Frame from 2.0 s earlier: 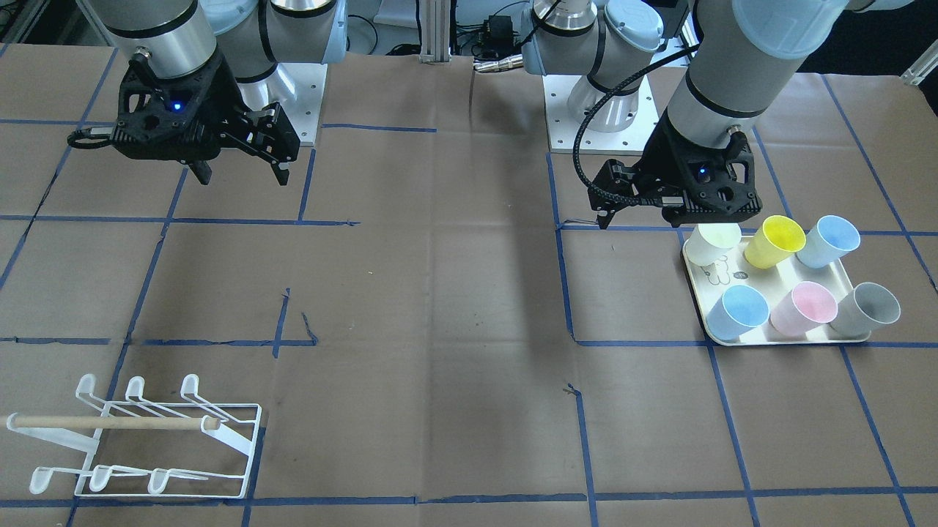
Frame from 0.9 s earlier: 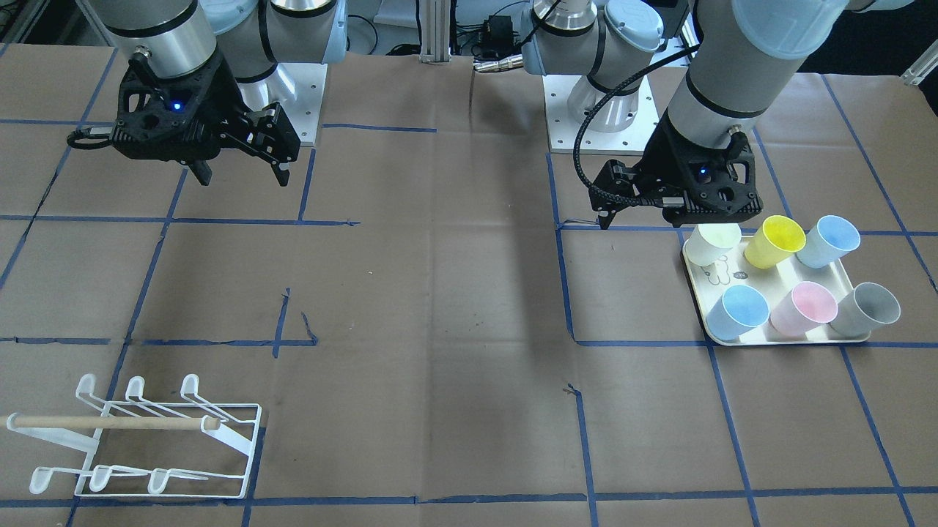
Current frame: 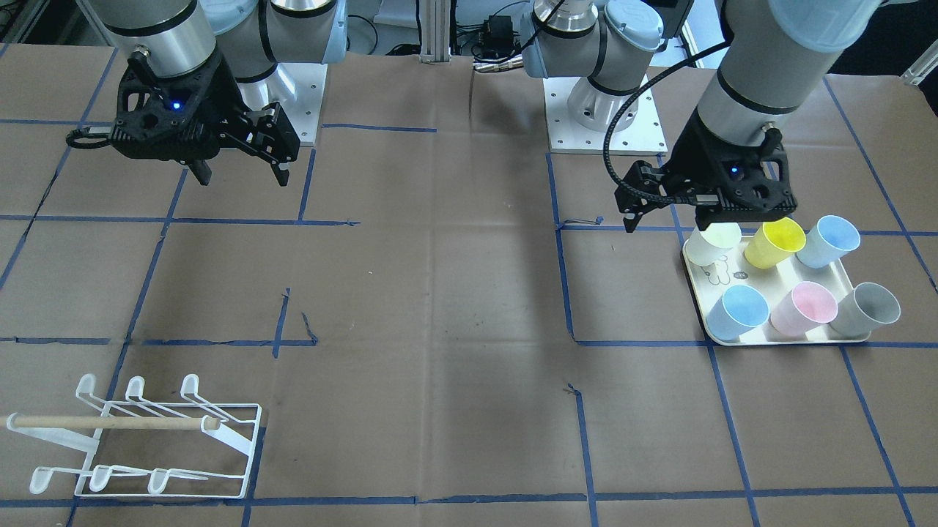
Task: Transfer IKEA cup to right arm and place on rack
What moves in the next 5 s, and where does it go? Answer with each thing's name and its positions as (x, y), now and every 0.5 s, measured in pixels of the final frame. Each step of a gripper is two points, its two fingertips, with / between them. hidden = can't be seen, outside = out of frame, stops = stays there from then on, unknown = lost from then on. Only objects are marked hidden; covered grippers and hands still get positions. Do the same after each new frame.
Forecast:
light blue cup: (737, 312) (737, 312) (737, 312) (737, 312) (737, 312) (737, 312) (742, 313) (741, 313) (729, 311) (717, 310) (674, 307)
robot's left gripper: (695, 225)/(629, 227) (789, 231)/(725, 231) (803, 241)/(743, 239) (783, 281)/(725, 279) (752, 307)/(700, 305) (739, 308)/(689, 306) (737, 307)/(703, 306) (740, 303)/(737, 303) (765, 293)/(763, 293) (736, 296)/(734, 296) (646, 285)/(644, 284)
robot's right gripper: (283, 181)/(212, 180) (284, 182)/(213, 181) (284, 183)/(214, 182) (283, 183)/(212, 183) (282, 187)/(210, 186) (282, 216)/(210, 215) (280, 254)/(207, 254) (309, 275)/(238, 285) (349, 258)/(283, 285) (363, 216)/(321, 253) (350, 183)/(342, 224)

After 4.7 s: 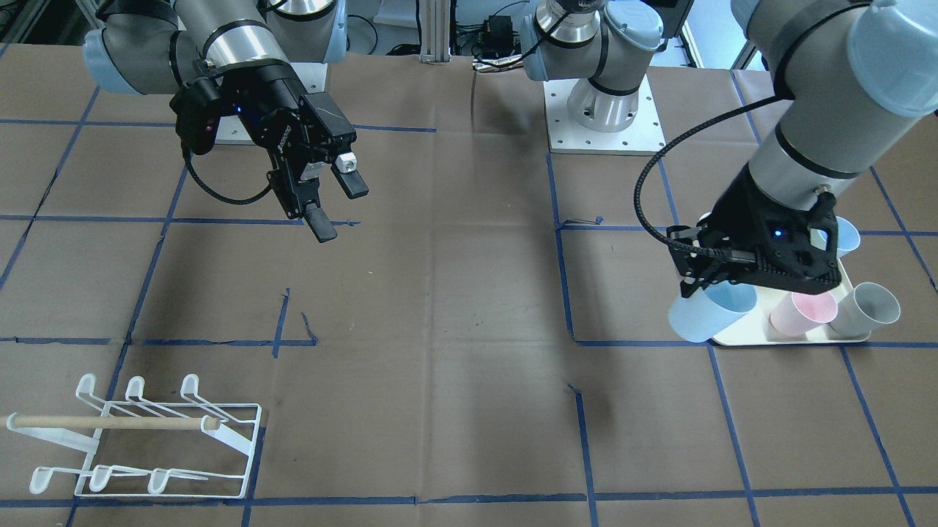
light blue cup: (712, 309) (645, 306) (577, 303) (538, 277) (498, 252) (470, 235) (458, 230) (454, 228) (454, 228) (458, 227) (446, 241)
robot's left gripper: (697, 294)/(695, 294) (619, 280)/(617, 279) (555, 269)/(553, 268) (496, 236)/(494, 234) (477, 210)/(476, 209) (461, 206)/(460, 204) (451, 201)/(450, 200) (449, 202)/(448, 200) (449, 202)/(448, 200) (450, 202)/(448, 199) (469, 217)/(441, 173)
robot's right gripper: (358, 200)/(330, 240) (348, 175)/(355, 213) (353, 187)/(370, 216) (374, 209)/(386, 225) (383, 215)/(397, 225) (402, 219)/(414, 226) (415, 223)/(425, 227) (429, 235)/(436, 237) (440, 239)/(444, 240) stops

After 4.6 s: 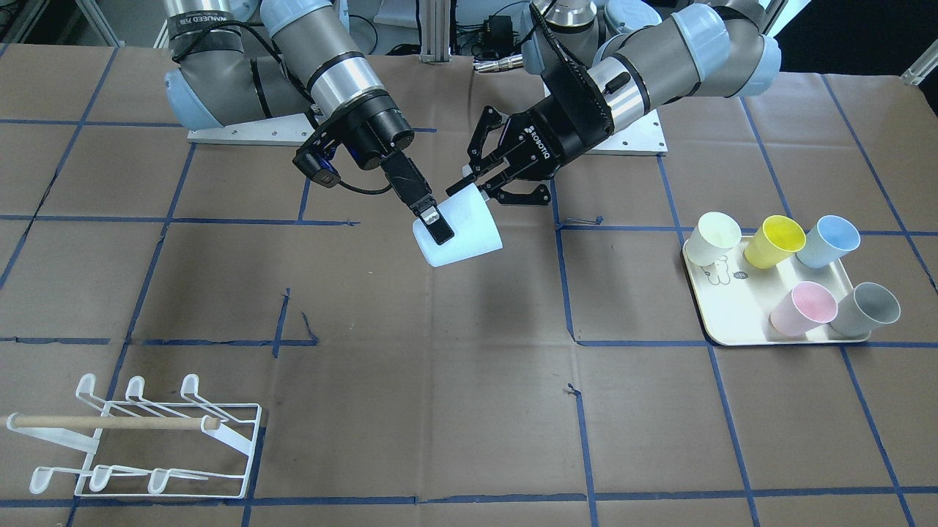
light blue cup: (459, 227) (443, 244) (428, 261) (399, 283) (291, 339) (183, 395) (102, 445) (95, 478) (112, 480) (129, 483) (152, 486)
robot's left gripper: (450, 202)/(448, 198) (473, 218)/(442, 170) (543, 239)/(494, 180) (645, 273)/(586, 241) (683, 254)/(622, 251) (684, 211)/(615, 216) (697, 205)/(627, 206) (694, 208)/(625, 210) (687, 210)/(619, 212) (688, 209)/(619, 211) (717, 195)/(651, 195)
robot's right gripper: (446, 240)/(449, 241) (447, 240)/(449, 241) (441, 258)/(442, 259) (358, 309)/(349, 318) (229, 353)/(202, 360) (137, 408)/(88, 405) (114, 457)/(54, 448) (111, 491)/(51, 481) (129, 502)/(71, 492) (152, 496)/(97, 488) (161, 491)/(98, 482)

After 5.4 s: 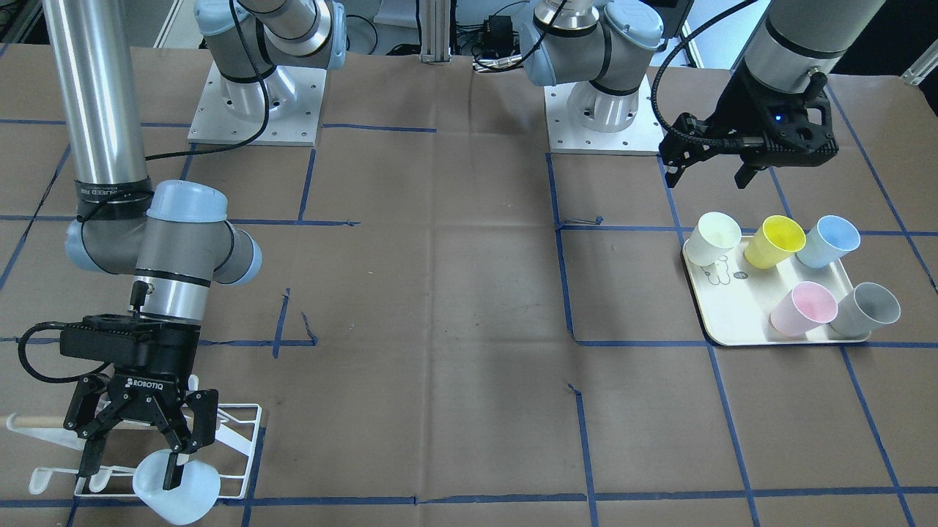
white cup: (712, 239) (712, 239) (712, 239) (712, 239) (712, 239) (716, 240) (741, 247) (753, 256) (691, 276) (628, 296) (571, 312)
robot's left gripper: (758, 173)/(698, 171) (783, 177)/(727, 173) (751, 211)/(700, 208) (733, 236)/(686, 233) (721, 237)/(675, 234) (717, 233)/(682, 233) (706, 236)/(705, 236) (748, 241)/(747, 240) (741, 269)/(739, 269) (622, 281)/(620, 279) (569, 276)/(568, 275)
robot's right gripper: (164, 487)/(86, 476) (157, 472)/(72, 463) (175, 411)/(77, 407) (261, 309)/(183, 319) (354, 248)/(311, 278) (379, 218)/(365, 253) (377, 218)/(367, 251) (377, 219)/(367, 252) (377, 222)/(368, 254) (377, 220)/(367, 252) (378, 238)/(371, 260)

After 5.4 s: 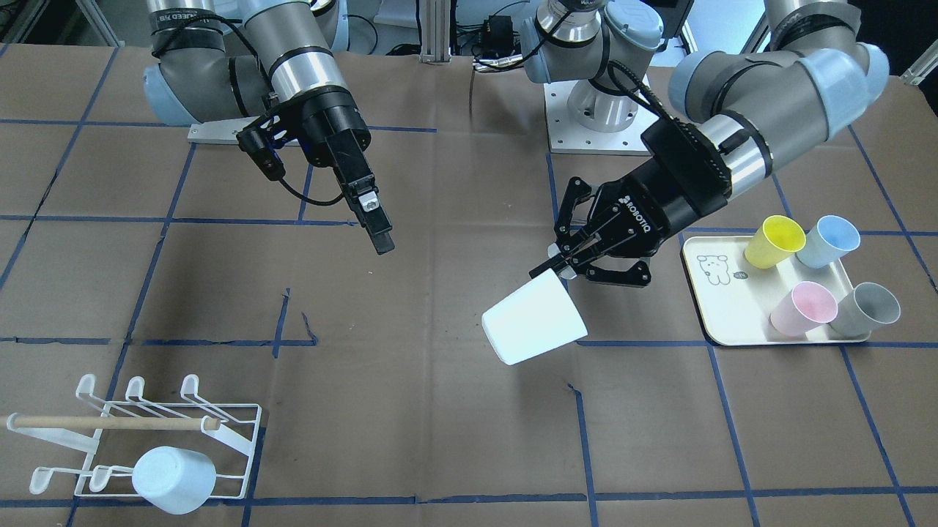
white cup: (533, 318) (508, 285) (489, 261) (486, 258) (484, 255) (484, 255) (484, 255) (484, 255) (462, 273) (423, 304) (308, 346)
robot's left gripper: (532, 281)/(531, 279) (502, 248)/(501, 247) (488, 229)/(487, 227) (485, 226)/(485, 225) (484, 226)/(483, 224) (484, 225)/(484, 224) (485, 226)/(484, 224) (498, 241)/(481, 212) (539, 262)/(499, 198) (643, 298)/(584, 240) (722, 342)/(652, 311)
robot's right gripper: (383, 234)/(388, 250) (405, 229)/(412, 239) (421, 236)/(426, 241) (445, 250)/(446, 252) (460, 266)/(458, 267) (470, 274)/(466, 273) (473, 279)/(470, 278) (474, 279)/(470, 277) (474, 284)/(470, 283) (426, 323)/(424, 322) (325, 367)/(313, 370)

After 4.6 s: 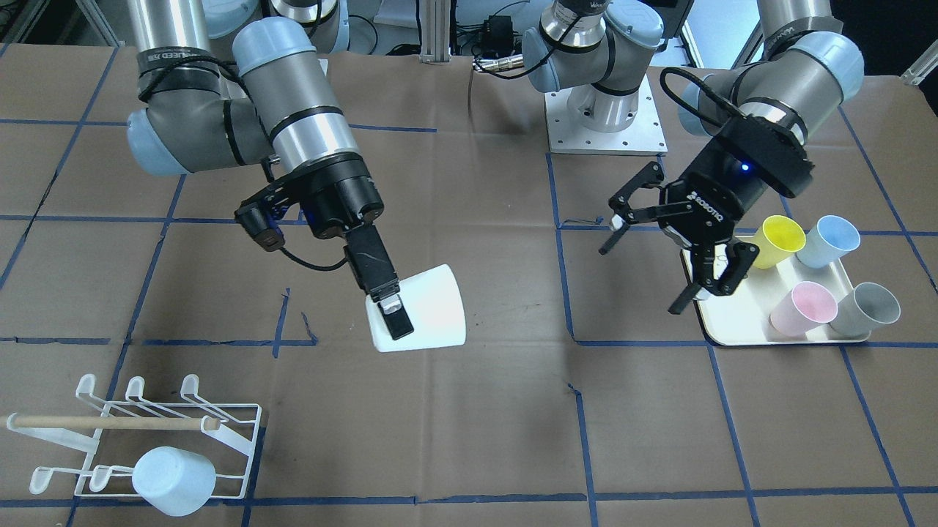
white cup: (418, 309) (290, 352) (163, 396) (87, 434) (33, 471) (5, 491) (19, 488) (50, 484) (70, 483) stops
robot's left gripper: (659, 306)/(597, 250) (721, 341)/(652, 317) (704, 270)/(636, 273) (699, 224)/(631, 227) (695, 224)/(628, 228) (678, 222)/(610, 225) stops
robot's right gripper: (410, 331)/(407, 331) (305, 374)/(290, 377) (166, 417)/(125, 417) (68, 450)/(7, 445) outside outside (18, 509)/outside (33, 507)/outside (19, 508)/outside outside (80, 410)/outside

